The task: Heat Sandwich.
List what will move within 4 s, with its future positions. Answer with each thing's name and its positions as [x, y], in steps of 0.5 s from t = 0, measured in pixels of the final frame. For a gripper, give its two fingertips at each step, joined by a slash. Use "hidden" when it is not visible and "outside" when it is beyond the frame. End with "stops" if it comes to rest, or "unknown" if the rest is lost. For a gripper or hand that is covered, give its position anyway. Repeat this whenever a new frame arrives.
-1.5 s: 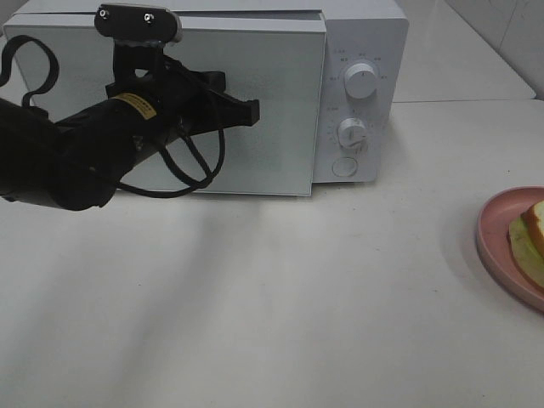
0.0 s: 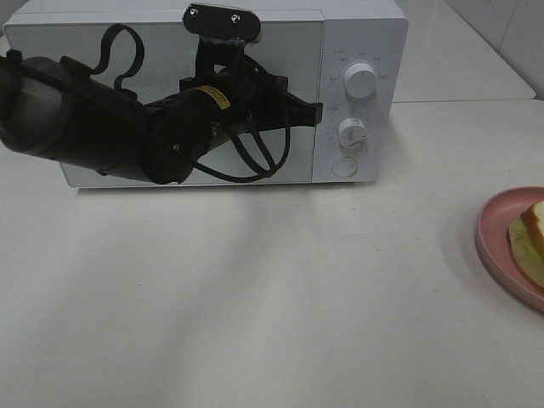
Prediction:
black robot gripper: [320, 116]/[318, 110] [272, 137]/[269, 131] [247, 168]/[244, 162] [181, 213]/[179, 205] outside outside outside outside outside

